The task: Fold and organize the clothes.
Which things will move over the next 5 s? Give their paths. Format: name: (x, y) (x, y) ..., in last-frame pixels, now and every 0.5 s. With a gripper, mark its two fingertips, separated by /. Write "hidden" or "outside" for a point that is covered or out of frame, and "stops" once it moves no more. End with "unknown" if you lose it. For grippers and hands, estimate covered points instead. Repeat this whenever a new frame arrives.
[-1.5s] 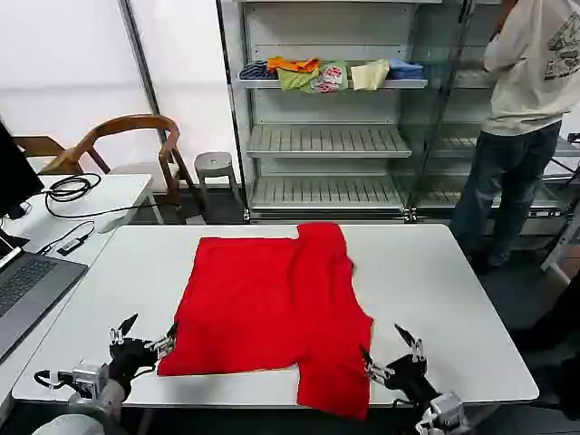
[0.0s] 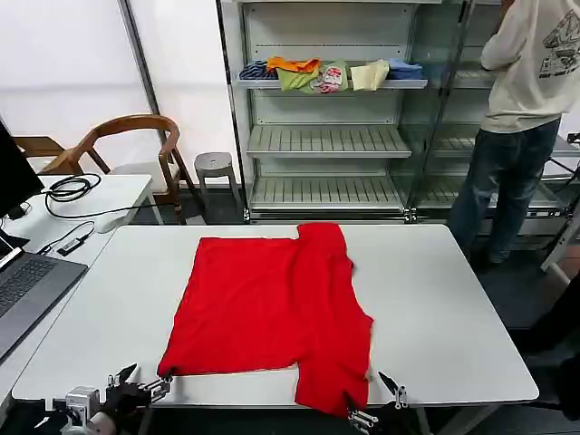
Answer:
red T-shirt: (276, 311) (276, 310) (276, 310) (275, 307) (275, 297) (273, 288) stops
robot's left gripper: (156, 368)/(157, 368) (161, 371)/(162, 371) (168, 369)/(168, 369) (166, 347)/(166, 348) (173, 326)/(174, 326) (177, 309)/(178, 309) (180, 300)/(181, 300) (169, 300)/(196, 299) (158, 299)/(185, 297) (161, 307)/(190, 306) (161, 312)/(190, 312)
robot's right gripper: (356, 384)/(356, 384) (355, 388)/(355, 388) (354, 378)/(354, 378) (357, 350)/(357, 350) (352, 314)/(352, 314) (346, 297)/(346, 297) (344, 292)/(344, 292) (328, 294)/(355, 284) (339, 289)/(366, 280) (344, 307)/(373, 299) (355, 315)/(360, 314)

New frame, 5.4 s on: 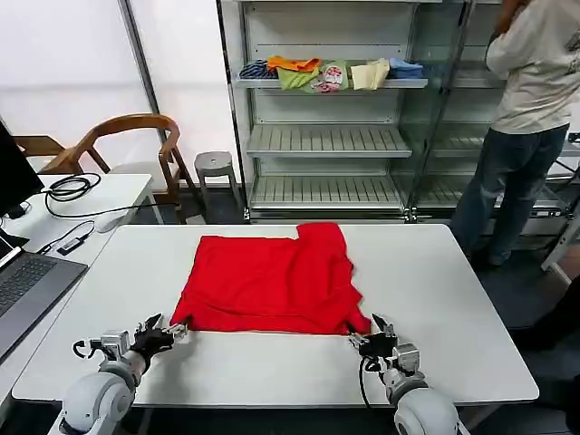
red T-shirt: (273, 284) (274, 284) (278, 295) (281, 306) (285, 317) stops
robot's left gripper: (176, 316)/(177, 316) (180, 321)/(180, 321) (182, 325)/(183, 325) (181, 345)/(181, 345) (166, 356)/(196, 360) (161, 343)/(193, 348) (167, 310)/(198, 317) (178, 277)/(206, 283) (187, 260)/(214, 264) (194, 256)/(219, 259) (193, 257)/(218, 260)
robot's right gripper: (355, 318)/(355, 318) (356, 319)/(356, 319) (361, 323)/(361, 323) (369, 342)/(369, 342) (359, 363)/(391, 353) (371, 347)/(405, 338) (368, 307)/(400, 299) (346, 263)/(375, 255) (334, 238)/(360, 233) (328, 233)/(353, 229) (329, 236)/(353, 234)

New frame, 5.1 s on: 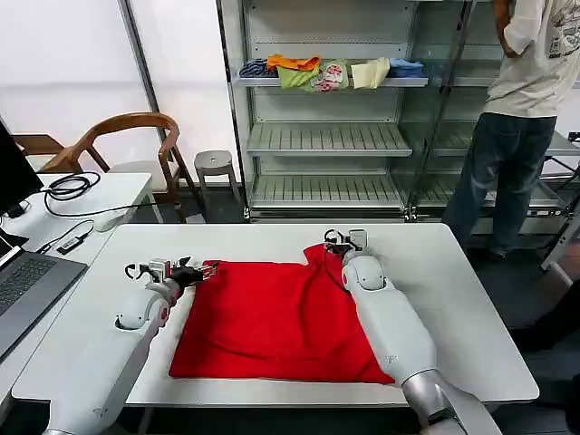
red T-shirt: (286, 319) (286, 319) (286, 319) (286, 319) (286, 320) (285, 322) (285, 325) (284, 330) (283, 334) stops
robot's left gripper: (194, 258)/(218, 261) (205, 262)/(206, 262) (207, 263)/(208, 263) (210, 264)/(210, 264) (206, 262)/(207, 262) (205, 269)/(206, 269) (202, 272)/(203, 272) (202, 282)/(202, 282) (200, 290)/(200, 290) (201, 298)/(201, 298) (194, 299)/(194, 299)
robot's right gripper: (330, 237)/(354, 235) (340, 239)/(342, 238) (338, 243)/(338, 243) (338, 242)/(338, 242) (341, 237)/(341, 237) (346, 243)/(346, 243) (351, 248)/(351, 248) (352, 262)/(352, 262) (352, 280)/(352, 280) (355, 290)/(355, 290) (361, 291)/(361, 291)

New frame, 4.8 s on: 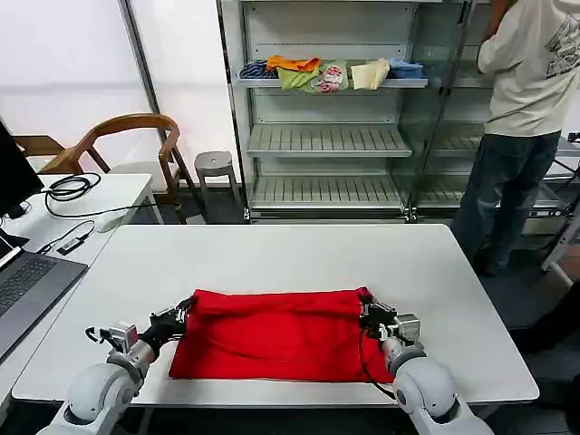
red T-shirt: (283, 337) (283, 338) (284, 340) (285, 340) (285, 340) (285, 340) (285, 340) (285, 339) (269, 337) (221, 337) (206, 335)
robot's left gripper: (195, 299)/(195, 299) (191, 300)/(192, 300) (182, 316)/(209, 321) (175, 313)/(204, 318) (174, 319)/(205, 319) (175, 325)/(206, 323) (192, 333)/(193, 333) (199, 335)/(200, 335) (187, 334)/(188, 334) (121, 322)/(121, 322) (123, 304)/(123, 304)
robot's right gripper: (358, 291)/(358, 291) (362, 293)/(362, 293) (345, 301)/(373, 296) (351, 297)/(380, 291) (371, 285)/(404, 279) (385, 285)/(419, 279) (387, 286)/(422, 280) (388, 287)/(422, 282) (385, 287)/(420, 280) (378, 284)/(411, 278) (387, 288)/(421, 281)

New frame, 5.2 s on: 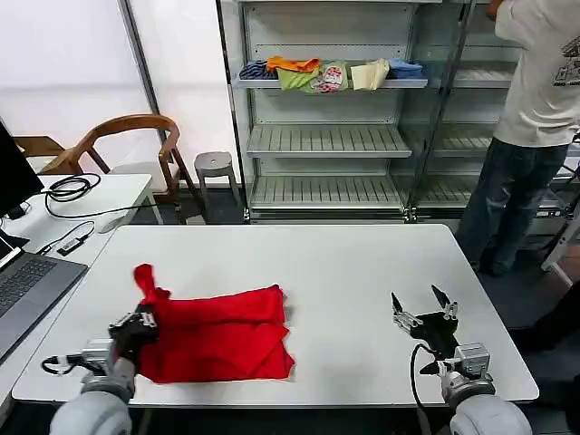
red T-shirt: (210, 334) (233, 333) (235, 333) (237, 335) (237, 336) stops
robot's left gripper: (151, 299)/(151, 299) (213, 305)/(214, 305) (233, 297)/(234, 297) (246, 304)/(247, 304) (246, 302)/(278, 304) (249, 295)/(282, 298) (185, 298)/(219, 298) (178, 319)/(210, 317) (176, 324)/(207, 321) (181, 332)/(212, 328) (204, 333)/(204, 333)
robot's right gripper: (394, 290)/(428, 283) (404, 290)/(440, 284) (408, 288)/(444, 282) (406, 287)/(442, 281) (406, 284)/(441, 278) stops

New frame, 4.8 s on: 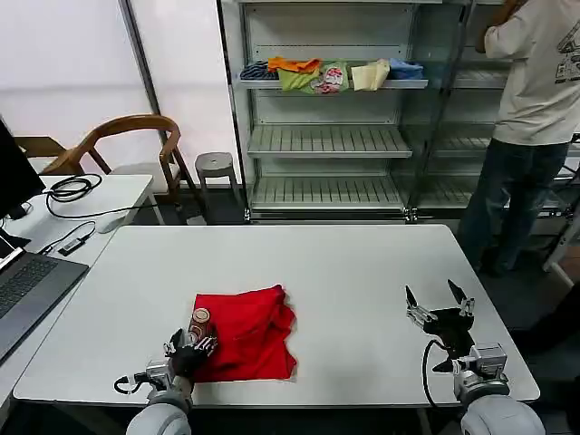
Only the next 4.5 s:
red T-shirt: (240, 336) (243, 335) (231, 332) (189, 329) (109, 322) (136, 328) (221, 326) (258, 321) (269, 321) (280, 321)
robot's left gripper: (199, 332)/(200, 331) (206, 332)/(206, 332) (203, 323)/(204, 323) (162, 310)/(162, 310) (62, 292)/(63, 292) (146, 303)/(147, 303) (259, 308)/(260, 308) (286, 286)/(318, 295) (298, 264)/(330, 266) (203, 246)/(236, 251)
robot's right gripper: (406, 282)/(442, 277) (405, 283)/(442, 277) (404, 281)/(440, 275) (401, 276)/(437, 270) (399, 272)/(435, 265) (413, 279)/(450, 272) (425, 279)/(463, 273) (426, 275)/(464, 270) (420, 272)/(457, 267) (401, 269)/(435, 263)

